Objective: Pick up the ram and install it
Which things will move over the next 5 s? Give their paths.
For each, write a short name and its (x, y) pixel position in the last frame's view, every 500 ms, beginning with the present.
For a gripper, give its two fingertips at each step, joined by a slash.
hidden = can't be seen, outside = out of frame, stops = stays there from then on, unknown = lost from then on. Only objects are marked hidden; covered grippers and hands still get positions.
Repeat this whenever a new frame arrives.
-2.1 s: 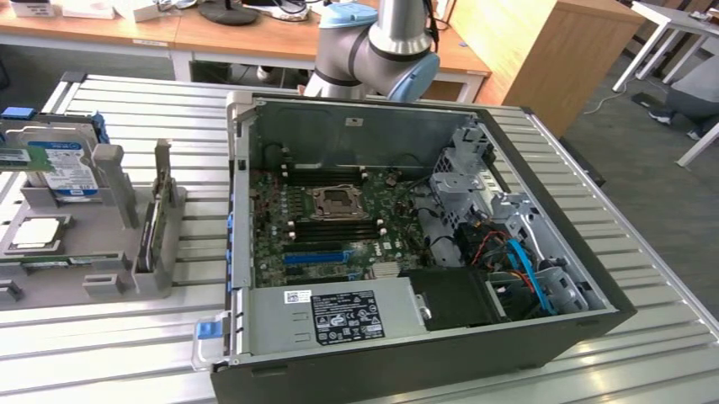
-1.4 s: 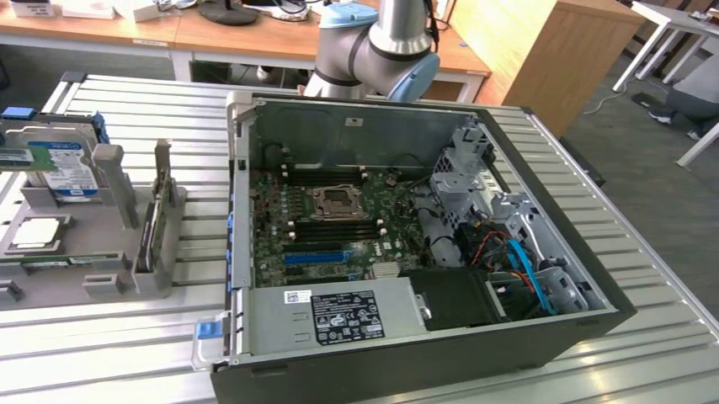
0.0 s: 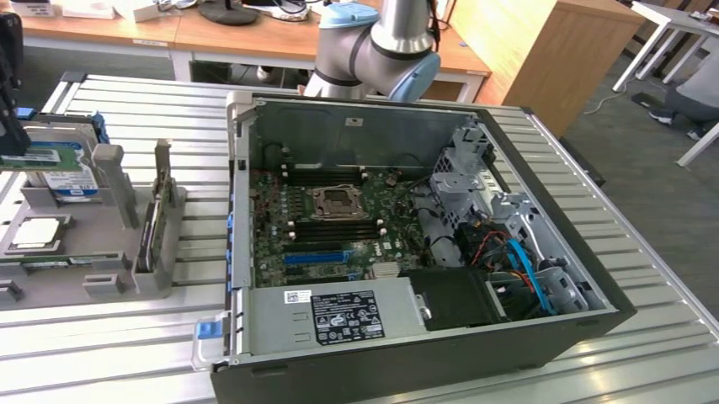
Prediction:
green RAM stick: (37, 158) (42, 158) (48, 158) (53, 158) (58, 158) (63, 158) (70, 158) (77, 158) (85, 158) (101, 159) (116, 159)
black robot gripper: (10, 155)/(13, 149) (19, 155)/(22, 149) (33, 155)/(36, 149) (42, 155)/(45, 149) (53, 155)/(57, 149) (65, 155)/(69, 149) (80, 155)/(83, 150) (95, 156)/(97, 150) (110, 156)/(112, 150) (126, 156)/(129, 150) (143, 156)/(145, 150)

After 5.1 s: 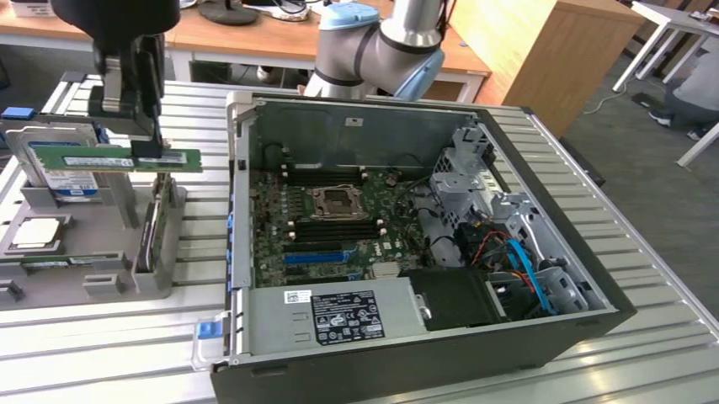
green RAM stick: (119, 159) (136, 159) (152, 159) (169, 159) (184, 159) (202, 160) (216, 160) (228, 160) (244, 160) (259, 160) (273, 160)
black robot gripper: (146, 156)/(148, 150) (162, 156)/(164, 151) (178, 157)/(180, 151) (194, 157)/(196, 151) (210, 157)/(211, 151) (228, 157)/(229, 151) (242, 158)/(244, 152) (255, 158)/(256, 153) (270, 158)/(271, 153) (285, 158)/(286, 153) (298, 158)/(299, 153)

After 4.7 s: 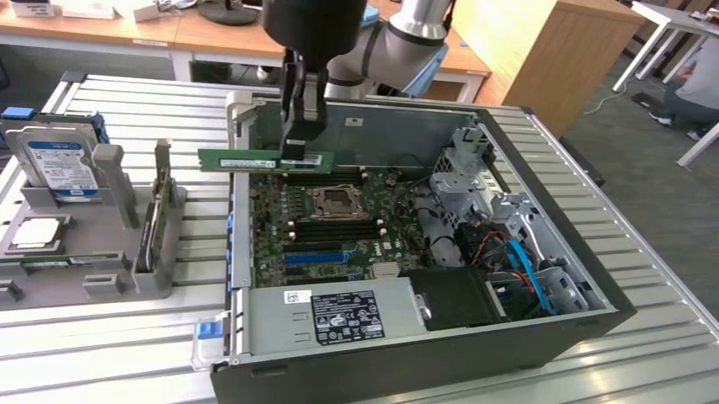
green RAM stick: (266, 160) (277, 160) (287, 161) (298, 162) (311, 162) (321, 162) (331, 162) (340, 162) (348, 162) (357, 162) (365, 163)
black robot gripper: (292, 158)/(293, 153) (303, 158)/(304, 153) (313, 159)/(314, 153) (325, 159)/(325, 154) (338, 159)/(338, 154) (347, 159)/(347, 154) (358, 159)/(357, 154) (367, 159)/(366, 154) (375, 160)/(374, 154) (384, 160)/(382, 154) (392, 160)/(391, 155)

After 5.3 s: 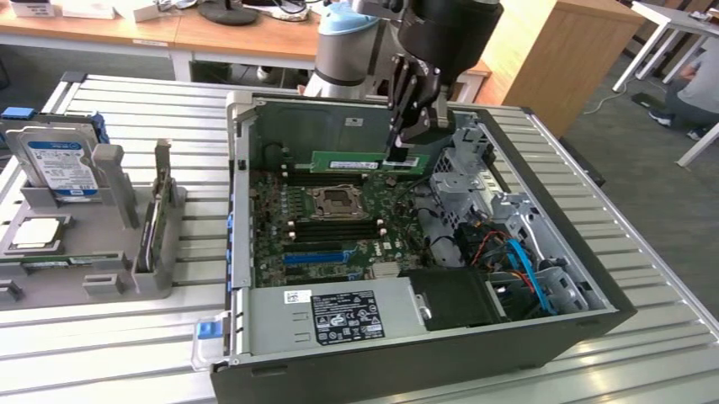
green RAM stick: (370, 163) (369, 161) (368, 159) (368, 157) (365, 153) (362, 146) (359, 138) stops
black robot gripper: (397, 160)/(395, 155) (396, 158)/(394, 153) (395, 157)/(393, 151) (394, 155)/(392, 149) (391, 150)/(390, 145) (388, 143)/(387, 138) (384, 136)/(383, 131) stops

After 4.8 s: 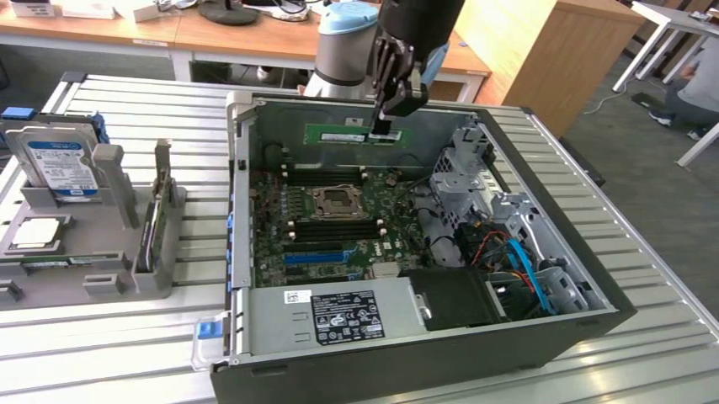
green RAM stick: (355, 136) (354, 138) (354, 140) (353, 142) (353, 144) (353, 146) (352, 150) (352, 151) stops
black robot gripper: (380, 134)/(379, 129) (379, 136)/(378, 131) (378, 138)/(377, 133) (378, 140)/(377, 135) (378, 142)/(377, 138) (378, 144)/(376, 140) (376, 149)/(375, 144) stops

